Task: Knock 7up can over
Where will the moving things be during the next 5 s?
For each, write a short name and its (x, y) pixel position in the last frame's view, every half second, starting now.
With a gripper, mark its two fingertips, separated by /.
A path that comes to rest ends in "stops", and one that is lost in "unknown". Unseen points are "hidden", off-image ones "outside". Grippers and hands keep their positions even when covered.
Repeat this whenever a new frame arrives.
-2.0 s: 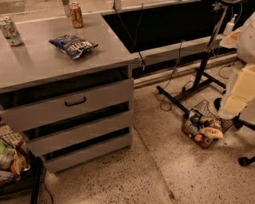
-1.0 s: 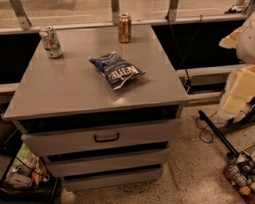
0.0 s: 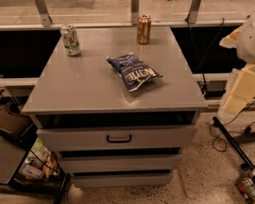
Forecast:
white and green 7up can: (71, 40) (77, 38) (68, 49) (69, 59) stops
robot gripper with yellow fingers: (225, 116)/(221, 43) (225, 116)/(221, 43) (225, 116)/(221, 43) (217, 111)/(217, 41) (192, 98)/(205, 34) (164, 94)/(185, 36) (139, 89)/(163, 37) (130, 86)/(153, 37) (120, 85)/(144, 37) (107, 84)/(133, 38) (96, 80)/(126, 38)

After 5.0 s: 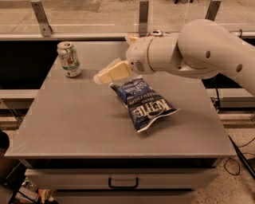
white and green 7up can: (69, 59) (69, 59) (69, 59) (69, 59) (69, 59) (69, 59) (69, 59) (68, 59) (67, 60) (65, 60) (64, 61)
robot gripper with yellow fingers: (96, 80)/(126, 38) (82, 79)/(113, 40) (70, 78)/(102, 41) (64, 78)/(96, 41) (60, 77)/(91, 43) (56, 74)/(88, 41) (52, 74)/(85, 42) (57, 69)/(76, 49) (58, 66)/(73, 51) (57, 66)/(71, 52) (57, 65)/(70, 53)

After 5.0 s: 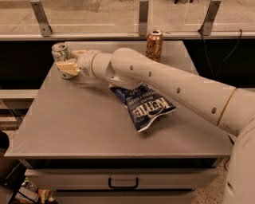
white and green 7up can: (64, 61) (68, 56) (73, 50) (79, 50) (84, 49) (87, 55) (86, 62) (82, 68) (78, 71) stops
robot gripper with yellow fingers: (57, 65)/(70, 53) (61, 60)/(73, 48) (66, 54)/(76, 41) (72, 55)/(81, 42) (78, 55)/(86, 44) (82, 62)/(88, 50) (82, 70)/(86, 57) (79, 76)/(83, 63) (74, 80)/(78, 66) (75, 79)/(79, 65) (75, 81)/(79, 65)

